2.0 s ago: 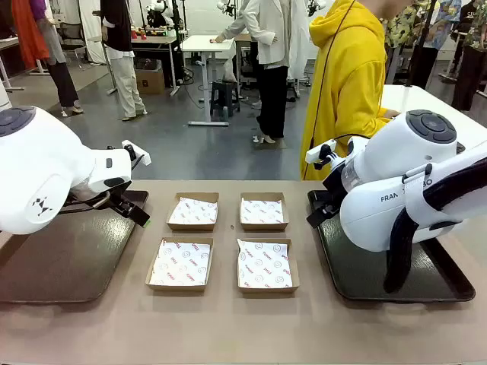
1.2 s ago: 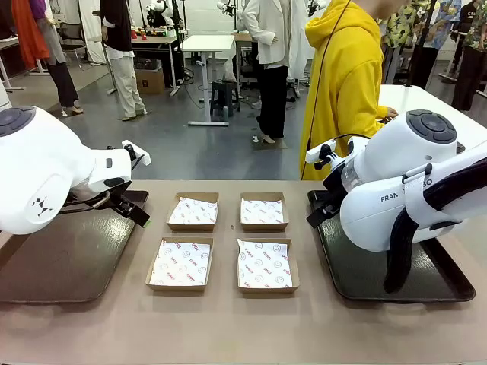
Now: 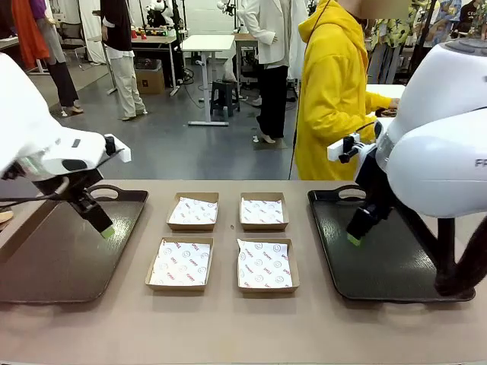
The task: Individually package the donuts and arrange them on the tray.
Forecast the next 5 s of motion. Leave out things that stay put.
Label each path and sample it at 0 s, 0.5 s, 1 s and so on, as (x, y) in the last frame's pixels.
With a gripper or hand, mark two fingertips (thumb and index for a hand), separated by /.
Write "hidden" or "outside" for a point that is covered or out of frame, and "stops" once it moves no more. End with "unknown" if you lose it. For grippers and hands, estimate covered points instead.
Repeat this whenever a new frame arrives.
small black serving tray: (397, 122) (377, 133) (346, 136) (286, 135) (236, 136) (219, 144) (212, 154) (209, 161) (212, 160) (224, 153) (234, 145)
red glazed donut: hidden (378, 136) (339, 138) (270, 134) (212, 133) (193, 141) (184, 153) (181, 163) (184, 163) (198, 155) (209, 146)
dark purple donut with white drizzle: hidden hidden (370, 135) (306, 136) (253, 138) (238, 147) (235, 156) (234, 164) (237, 162) (248, 154) (255, 146)
yellow sprinkled donut: hidden (356, 126) (321, 126) (268, 123) (226, 122) (210, 128) (197, 137) (192, 145) (193, 144) (206, 138) (215, 130)
chocolate sprinkled donut: (387, 113) (376, 119) (347, 124) (299, 124) (259, 127) (247, 134) (239, 141) (235, 146) (236, 144) (247, 138) (254, 132)
hand on the left: outside (352, 137)/(345, 141) (308, 132)/(303, 138) (247, 126)/(241, 130) (197, 122)/(191, 126) (176, 128)/(171, 133) (161, 139)/(155, 145) (154, 150)/(148, 157) (155, 150)/(150, 157) (171, 143)/(165, 150) (183, 136)/(177, 142)
hand on the right: (396, 109)/(403, 109) (396, 116)/(403, 116) (375, 123)/(381, 125) (326, 131)/(331, 134) (284, 138)/(290, 143) (273, 146)/(279, 152) (270, 153)/(277, 158) (269, 158)/(276, 162) (270, 156)/(277, 160) (278, 149)/(286, 152) (283, 142)/(291, 145)
robot's left gripper: (109, 235)/(89, 213) (96, 224)/(75, 200) (106, 220)/(86, 208) (56, 166)/(65, 191) (0, 149)/(20, 189) (1, 165)/(11, 204) outside/(6, 210) (0, 173)/(7, 210) (0, 173)/(7, 210) (0, 173)/(7, 210) (10, 164)/(12, 200)
robot's right gripper: (379, 216)/(353, 239) (388, 220)/(362, 244) (370, 215)/(344, 223) (402, 189)/(407, 165) (456, 204)/outside (454, 237)/(477, 204) stops

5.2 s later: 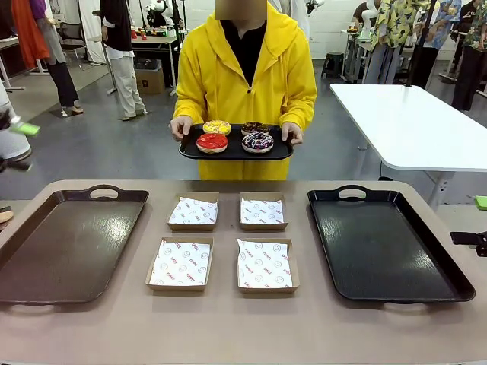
robot's left gripper: (34, 139)/(28, 173) (118, 136)/(93, 158) (155, 170)/(122, 178) (178, 190)/(145, 191) (188, 196)/(156, 196) (187, 196)/(155, 196) (185, 199)/(153, 199) (186, 203)/(156, 203) (176, 209)/(171, 209) (177, 210)/(166, 210) (172, 209)/(172, 209)

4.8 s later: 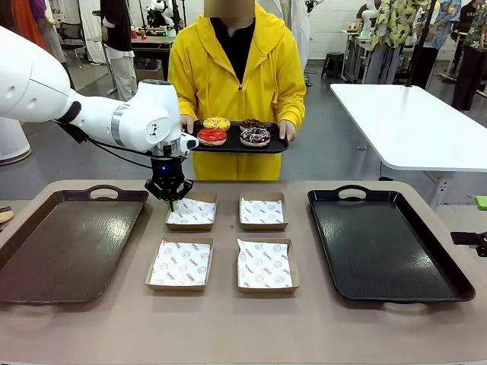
small black serving tray: (235, 137) (234, 137) (234, 137) (235, 137) (236, 138) (236, 139) (237, 140) (239, 142) (234, 144) (227, 146) (226, 145)
red glazed donut: (212, 137) (211, 136) (211, 137) (212, 137) (212, 133) (204, 123) (190, 152) (190, 160) (188, 161) (171, 164) (127, 175)
dark purple donut with white drizzle: (255, 137) (254, 137) (255, 137) (256, 137) (256, 138) (256, 139) (257, 141) (259, 143) (254, 144) (247, 146) (247, 144)
yellow sprinkled donut: (217, 124) (216, 123) (217, 123) (217, 124) (218, 125) (218, 126) (221, 127) (224, 129) (215, 131) (208, 134) (207, 133)
chocolate sprinkled donut: (253, 125) (253, 125) (253, 125) (254, 125) (254, 127) (254, 128) (256, 129) (259, 132) (252, 133) (244, 135) (244, 134)
paper-lined cardboard box: (192, 211) (191, 209) (186, 175) (184, 159) (185, 156) (185, 156) (185, 157) (185, 158) (183, 158) (167, 162) (120, 172)
hand on the left: (190, 132)/(183, 137) (189, 129)/(183, 135) (192, 121)/(182, 126) (206, 126)/(195, 131) (223, 133)/(213, 138) (218, 120)/(208, 126) (210, 144)/(203, 150) (210, 135)/(204, 138) (180, 129)/(173, 136) (176, 139)/(171, 145) (175, 140)/(170, 145)
hand on the right: (282, 138)/(288, 140) (281, 136)/(288, 139) (280, 138)/(288, 140) (281, 139)/(288, 141) (282, 139)/(288, 142) (282, 141)/(289, 143) (283, 143)/(290, 145) (285, 144)/(292, 148) (280, 145)/(287, 148) (273, 146)/(280, 150) (273, 145)/(279, 148)
robot's left gripper: (173, 210)/(171, 210) (171, 205)/(171, 205) (160, 167)/(159, 167) (161, 147)/(160, 147) (162, 148)/(161, 148) (162, 148)/(161, 148) (161, 148)/(161, 148) (162, 148)/(161, 148) (162, 148)/(161, 148) (147, 151)/(146, 151) (100, 162)/(100, 162)
robot's right gripper: (454, 237)/(475, 204) (454, 237)/(475, 204) (454, 237)/(475, 204) (454, 237)/(475, 204) (454, 237)/(475, 204) (454, 237)/(475, 204) (454, 237)/(475, 204) (454, 237)/(475, 204) (454, 237)/(475, 204) (422, 190)/(428, 156) (362, 165)/(346, 137)

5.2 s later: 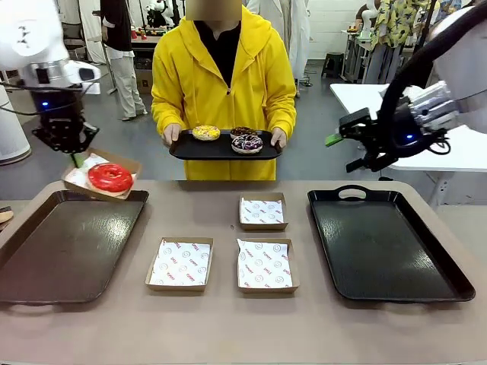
small black serving tray: (226, 144) (232, 142) (236, 139) (240, 137) stops
red glazed donut: (110, 179) (93, 188) (92, 189) (90, 192) (84, 202) (84, 213) stops
dark purple donut with white drizzle: (247, 144) (253, 142) (256, 139) stops
yellow sprinkled donut: (206, 133) (212, 130) (217, 128) (220, 125) stops
chocolate sprinkled donut: (243, 134) (249, 131) (253, 128) (257, 126) stops
paper-lined cardboard box: (102, 176) (85, 184) (84, 185) (82, 188) (78, 198) (78, 209) stops
hand on the left: (174, 140)/(169, 145) (181, 137)/(176, 143) (186, 134)/(181, 140) (190, 131)/(185, 137) stops
hand on the right: (272, 144)/(279, 148) (278, 142)/(285, 145) (282, 140)/(289, 143) (285, 138)/(292, 140) (285, 137)/(292, 140) (285, 137)/(293, 139) outside outside outside outside outside
robot's left gripper: (81, 166)/(81, 166) (59, 178)/(58, 178) (61, 177)/(61, 177) (59, 178)/(59, 178) (54, 194)/(54, 194) (56, 201)/(55, 201) (56, 200)/(56, 200) (56, 200)/(56, 200) (57, 201)/(56, 201) stops
robot's right gripper: (347, 169)/(328, 144) (331, 171)/(309, 149) (335, 170)/(313, 148) (334, 170)/(310, 151) (317, 172)/(288, 161) (306, 184)/(277, 179) (294, 195)/(265, 193) (293, 197)/(264, 194) (294, 198)/(265, 196) (298, 206)/(269, 205) (296, 209)/(267, 208)

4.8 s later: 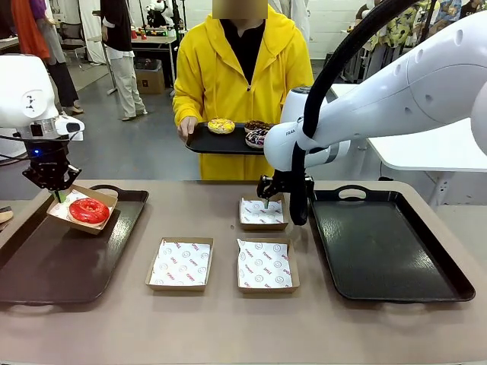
dark purple donut with white drizzle: (260, 138) (260, 138) (259, 138) (259, 138) (259, 138) (259, 138) (260, 137) (260, 137) (256, 132) (247, 119) (254, 144)
paper-lined cardboard box: (263, 211) (263, 211) (263, 211) (262, 212) (262, 212) (264, 185) (264, 159) (258, 151) stops
hand on the left: (190, 133)/(186, 138) (190, 133)/(186, 138) (190, 132)/(186, 138) (190, 132)/(186, 138) (190, 132)/(186, 138) (192, 129)/(185, 138) (217, 121)/(209, 131) (262, 124)/(256, 133) (264, 124)/(258, 133) (261, 114)/(256, 122) (260, 135)/(258, 144)
robot's left gripper: (61, 201)/(61, 201) (61, 205)/(58, 205) (68, 204)/(55, 204) (75, 200)/(47, 200) (78, 195)/(45, 196) (80, 183)/(47, 192) (40, 177)/(15, 200) outside outside stops
robot's right gripper: (297, 207)/(267, 207) (293, 211)/(269, 210) (287, 212)/(274, 212) (282, 213)/(280, 213) (280, 212)/(280, 212) (282, 190)/(282, 190) (288, 154)/(287, 154) (282, 150)/(281, 150) stops

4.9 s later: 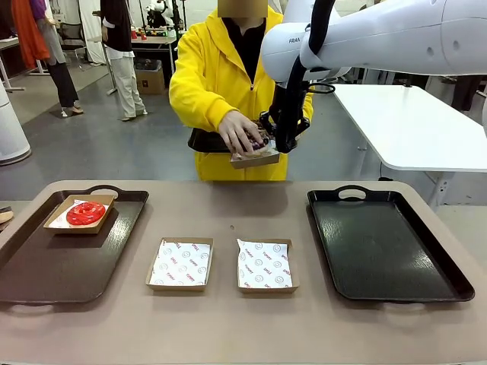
small black serving tray: (241, 137) (240, 138) (235, 140) (225, 144) (228, 143) (231, 143) (234, 142) (240, 140) (239, 138) (241, 138) (247, 139)
dark purple donut with white drizzle: (253, 143) (255, 150) (255, 150) (255, 150) (290, 159) (326, 168) (361, 177) (361, 179) (361, 178) (361, 178) (364, 182)
yellow sprinkled donut: (223, 125) (221, 125) (217, 129) (207, 132) (210, 131) (212, 131) (215, 130) (219, 129) (219, 127) (221, 126) (225, 128)
chocolate sprinkled donut: (259, 125) (257, 126) (253, 129) (243, 132) (246, 132) (249, 131) (252, 131) (257, 129) (256, 128) (258, 128) (263, 129)
paper-lined cardboard box: (255, 150) (254, 151) (254, 151) (254, 151) (292, 159) (330, 167) (368, 175) (367, 176) (367, 176) (367, 176) (371, 179)
hand on the left: (262, 135)/(261, 144) (255, 135)/(245, 144) (177, 132)/(174, 148) (174, 138)/(170, 144) (177, 138)/(172, 143) (179, 137)/(174, 143) (182, 137)/(177, 143) (188, 135)/(183, 141) (187, 133)/(183, 139) (189, 132)/(186, 138) (195, 134)/(190, 140)
robot's left gripper: outside outside outside outside outside (46, 179)/(9, 198) (92, 216)/(51, 223) (125, 224)/(84, 229) (125, 225)/(84, 230) (125, 225)/(84, 230) (149, 236)/(108, 233)
robot's right gripper: (280, 148)/(279, 148) (280, 148)/(279, 148) (280, 148)/(279, 148) (280, 148)/(279, 148) (309, 130)/(308, 130) (385, 150)/(384, 150) (389, 168)/(389, 168) (387, 173)/(386, 172) (387, 171)/(387, 171) (387, 171)/(387, 171) (392, 177)/(391, 177)

